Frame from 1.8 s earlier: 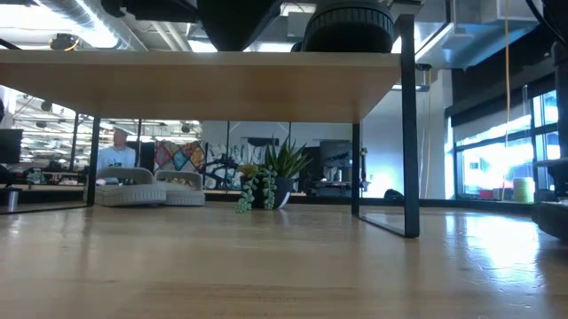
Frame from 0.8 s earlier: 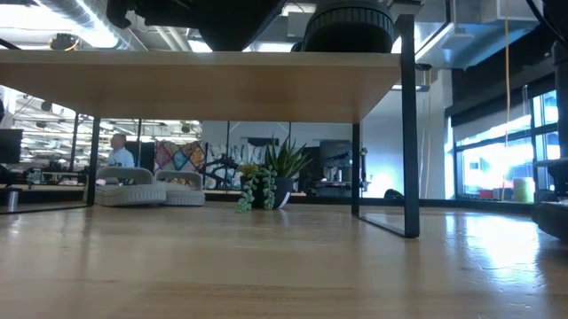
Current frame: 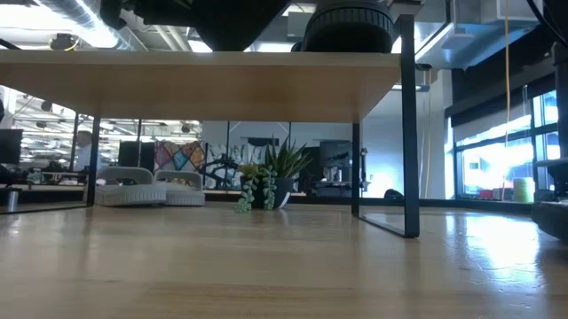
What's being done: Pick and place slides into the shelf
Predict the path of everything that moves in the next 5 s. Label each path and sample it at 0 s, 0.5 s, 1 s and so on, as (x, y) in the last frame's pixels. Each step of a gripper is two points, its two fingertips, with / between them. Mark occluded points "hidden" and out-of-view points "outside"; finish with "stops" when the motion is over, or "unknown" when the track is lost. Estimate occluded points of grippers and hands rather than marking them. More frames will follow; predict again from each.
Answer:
black slide sandal: (238, 12) (233, 9) (228, 5) (229, 2) (232, 4) (232, 15) (241, 32) (244, 40) stops
left gripper: (241, 21)/(243, 7) (235, 15)/(237, 3) (229, 8)/(231, 1) outside (229, 14)/(231, 3) (227, 34)/(229, 22) (231, 60)/(233, 47) (234, 67)/(236, 55) stops

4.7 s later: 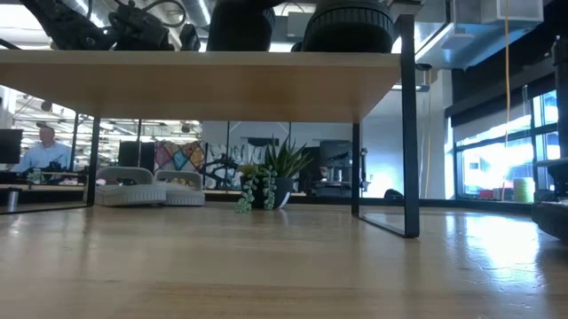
black slide sandal: (241, 40) (241, 39) (240, 38) (242, 39) (247, 43) (253, 46) (252, 39) (253, 32) (253, 28) stops
black slide sandal: (347, 29) (347, 29) (347, 29) (347, 29) (347, 29) (347, 29) (355, 29) (359, 25) stops
wooden shelf with black metal frame: (202, 106) (202, 106) (202, 106) (202, 106) (202, 106) (202, 106) (209, 106) (213, 105) stops
left gripper: (234, 65)/(236, 52) (234, 65)/(236, 52) (234, 65)/(236, 52) (217, 69)/(225, 54) (193, 69)/(208, 57) (185, 69)/(201, 57) (183, 69)/(199, 57) (183, 69)/(199, 57) (183, 69)/(199, 57) (182, 70)/(198, 58) (179, 73)/(197, 62)
right gripper: (252, 9)/(263, 5) (249, 9)/(260, 5) (247, 9)/(257, 5) outside outside outside outside (257, 5)/(268, 4) outside outside (279, 30)/(292, 32)

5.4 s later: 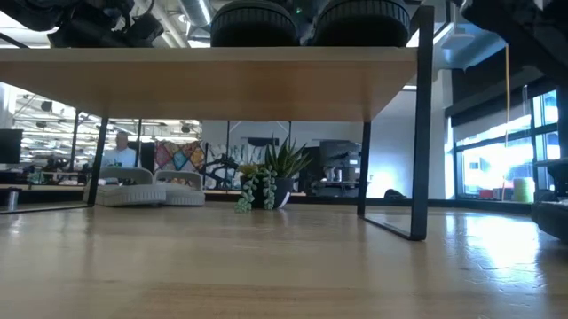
black slide sandal: (253, 27) (251, 27) (241, 26) (225, 23) (225, 22) (240, 20) (249, 19) (249, 19) (249, 19) (260, 19) (270, 19)
black slide sandal: (360, 24) (360, 24) (360, 24) (360, 23) (360, 23) (367, 21) (371, 19) (371, 19) (371, 19) (376, 20) (381, 20)
wooden shelf with black metal frame: (214, 105) (214, 105) (214, 105) (214, 105) (214, 105) (218, 103) (221, 102) (221, 102) (221, 102) (225, 102) (230, 103)
right gripper: (282, 50)/(295, 51) (278, 51)/(291, 52) (270, 51)/(282, 53) (257, 45)/(269, 47) (242, 34)/(254, 36) (233, 27)/(246, 29) (224, 25)/(236, 27) (192, 37)/(202, 39) (215, 35)/(225, 37) (238, 25)/(250, 27) (262, 15)/(274, 16)

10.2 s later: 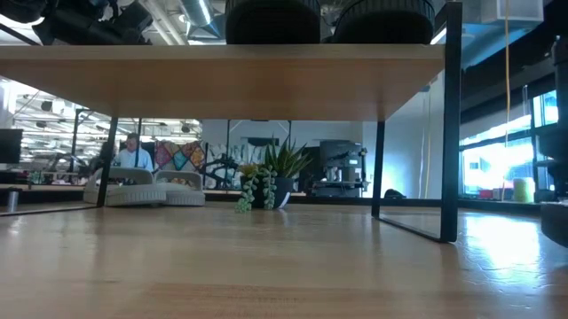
black slide sandal: hidden hidden hidden hidden hidden (275, 12) (272, 19) (261, 22) (246, 21) (236, 18) (232, 18)
left gripper: (172, 68)/(190, 54) (172, 68)/(190, 54) (172, 68)/(190, 54) (177, 61)/(190, 49) (186, 36)/(189, 28) (193, 15)/(193, 7) (215, 14)/(217, 3) (242, 12)/(245, 1) (248, 18)/(251, 5) (246, 19)/(247, 7) (240, 17)/(242, 5)

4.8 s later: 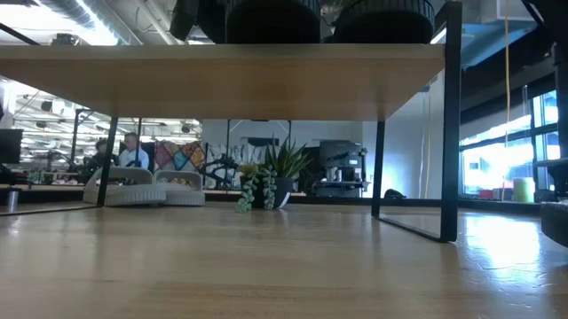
black slide sandal: (234, 18) (229, 18) (213, 17) (198, 15) (182, 13) (177, 12) (176, 12) (176, 12) (176, 12) (181, 11) (200, 5)
left gripper: (243, 18)/(245, 5) (236, 16)/(238, 4) (218, 12)/(221, 2) (198, 8)/(202, 0) (178, 7)/(182, 0) (172, 10)/(176, 1) (170, 12)/(174, 2) (169, 13)/(173, 2) (169, 13)/(172, 3) (173, 12)/(177, 2) (192, 9)/(195, 0)

